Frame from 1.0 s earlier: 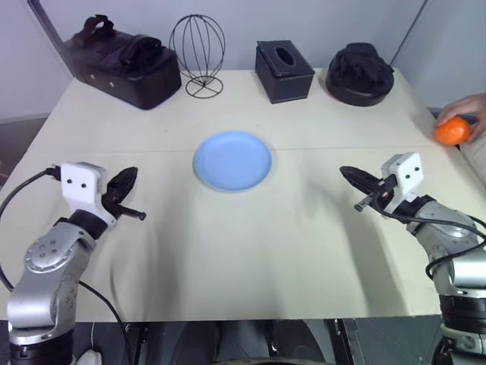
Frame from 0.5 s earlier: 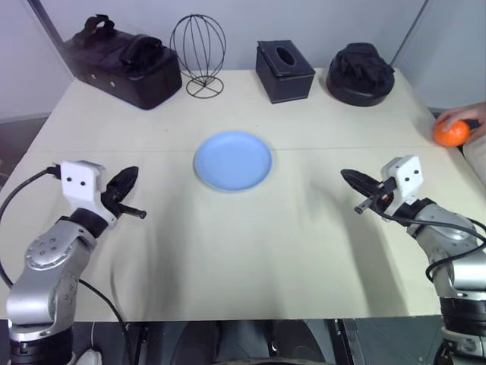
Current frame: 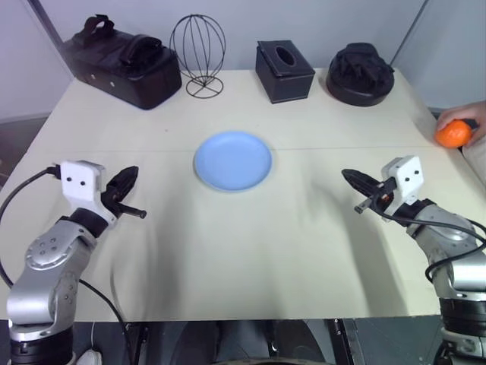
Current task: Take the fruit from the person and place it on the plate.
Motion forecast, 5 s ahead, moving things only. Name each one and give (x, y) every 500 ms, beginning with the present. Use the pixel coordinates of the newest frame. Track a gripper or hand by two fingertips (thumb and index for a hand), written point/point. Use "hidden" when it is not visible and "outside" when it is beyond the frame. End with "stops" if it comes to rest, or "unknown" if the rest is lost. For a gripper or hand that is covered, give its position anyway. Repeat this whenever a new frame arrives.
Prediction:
orange: (453, 133) (444, 125) (342, 63) (270, 60) (258, 64) (265, 58) (268, 59) (265, 59) (262, 59) (261, 60) (254, 88)
left gripper: (135, 167)/(138, 168) (136, 167)/(139, 168) (137, 166)/(140, 168) (139, 166)/(142, 167) (142, 165)/(145, 167) (147, 148)/(151, 149) (156, 133)/(159, 135) (159, 132)/(163, 134) (161, 132)/(165, 134) (159, 133)/(163, 136) (155, 143)/(159, 145)
right gripper: (341, 172)/(343, 170) (342, 171)/(344, 169) (334, 164)/(339, 159) (315, 145)/(327, 136) (284, 123)/(312, 105) (259, 97)/(294, 78) (252, 84)/(286, 67) (248, 71)/(282, 54) (243, 65)/(276, 48) (243, 66)/(274, 49) (239, 95)/(267, 77)
human hand: (467, 145)/(438, 130) (457, 138)/(427, 120) (354, 82)/(325, 52) (286, 80)/(252, 51) (279, 76)/(236, 60) (289, 62)/(242, 57) (290, 62)/(243, 61) (287, 62)/(241, 62) (283, 62)/(238, 61) outside (384, 36)/(369, 27)

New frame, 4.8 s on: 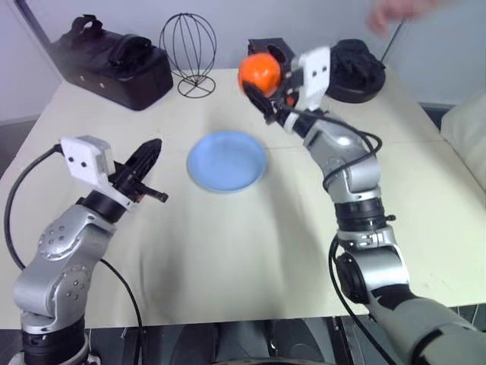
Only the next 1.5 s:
orange: (259, 75) (248, 109) (237, 144) (232, 167)
left gripper: (158, 138)/(162, 141) (151, 150)/(155, 152) (144, 162)/(148, 163) (141, 168)/(144, 170)
right gripper: (243, 81)/(273, 64) (233, 114)/(259, 96) (223, 147)/(246, 129) (217, 166)/(241, 147)

